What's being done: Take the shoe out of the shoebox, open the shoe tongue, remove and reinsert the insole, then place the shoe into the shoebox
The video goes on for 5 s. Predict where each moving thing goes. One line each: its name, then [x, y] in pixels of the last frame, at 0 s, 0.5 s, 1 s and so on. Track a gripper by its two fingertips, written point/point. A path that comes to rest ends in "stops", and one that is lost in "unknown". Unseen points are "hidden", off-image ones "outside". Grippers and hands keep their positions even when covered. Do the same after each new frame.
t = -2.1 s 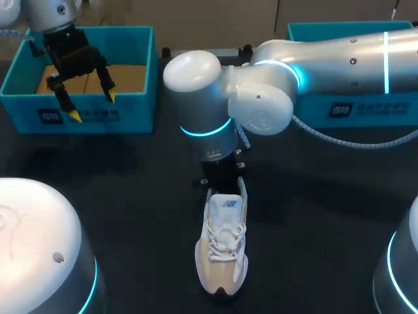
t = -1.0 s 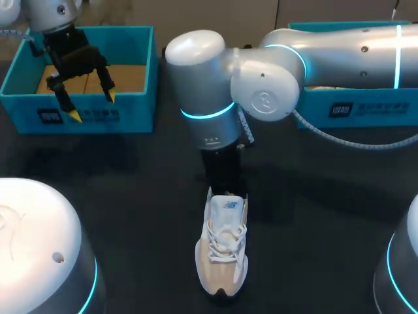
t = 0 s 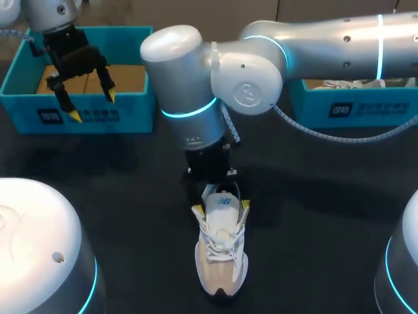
robot's right gripper: [206, 212]/[242, 209] [204, 221]/[242, 217] [207, 239]/[236, 235] [218, 227]/[231, 224] [220, 214]/[230, 213] [221, 211]/[231, 209] [220, 207]/[231, 203] [218, 185]/[241, 164] [220, 189]/[230, 156] [227, 185]/[226, 154] [226, 184]/[227, 153]

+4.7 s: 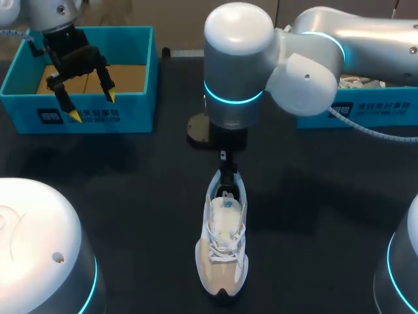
white and beige sneaker: [223, 235] [223, 235] [223, 235] [229, 227] [236, 217] [249, 202] [261, 188] [310, 130] [346, 108] [379, 70] [390, 46]
robot's right gripper: [227, 184]/[228, 153] [226, 186]/[227, 156] [228, 187]/[229, 162] [229, 179]/[230, 175] [235, 162]/[234, 158] [245, 144]/[245, 139] [255, 136]/[254, 131] [284, 80]/[282, 75] [306, 74]/[304, 69] [350, 16]/[348, 12] [354, 7]/[352, 3]

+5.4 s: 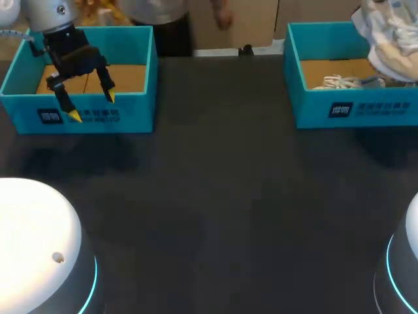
white and beige sneaker: [398, 36] [400, 10] [405, 4] [405, 4] [391, 7] [384, 7] [380, 4] [376, 7] [373, 10] [370, 19] [366, 28]
robot's left gripper: [109, 103]/[81, 120] [109, 103]/[81, 120] [109, 103]/[81, 120] [109, 103]/[81, 120] [109, 103]/[81, 120] [109, 103]/[81, 120] [109, 101]/[82, 119] [83, 80]/[68, 99] [73, 82]/[76, 101] [42, 76]/[61, 89] [17, 73]/[48, 76]
robot's right gripper: outside outside outside outside outside outside outside outside outside [413, 29]/[417, 28] [411, 32]/[416, 31]

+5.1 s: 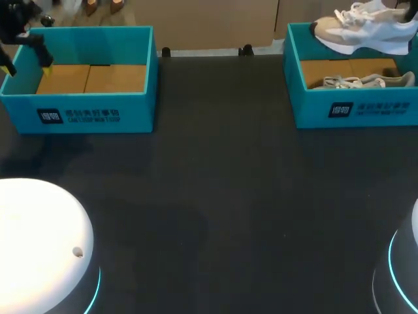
white and beige sneaker: [366, 30] [364, 33] [363, 42] [364, 46] [366, 48] [367, 49] [366, 49] [364, 50] [358, 53] [353, 56] [353, 60]
robot's left gripper: [16, 74]/[49, 75] [9, 79]/[44, 69] [7, 81]/[41, 66] [8, 80]/[41, 66] [19, 72]/[52, 64] [21, 68]/[53, 64] stops
robot's right gripper: [411, 31]/[416, 31] [410, 34]/[415, 33] [409, 39]/[414, 38] [411, 45]/[415, 44] [413, 47]/[417, 46] [413, 52]/[417, 51] [412, 50]/[416, 49] [409, 49]/[414, 48] [405, 51]/[409, 50] [399, 53]/[404, 52] [398, 57]/[402, 57]

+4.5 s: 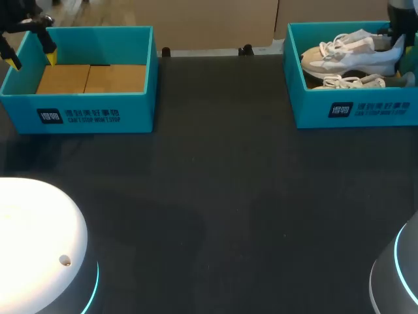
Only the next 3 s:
robot's right gripper: [399, 53]/[404, 52] [398, 57]/[402, 57] [395, 61]/[400, 61] [394, 64]/[399, 63] [394, 63]/[399, 62] [393, 66]/[399, 65] [383, 55]/[410, 53]

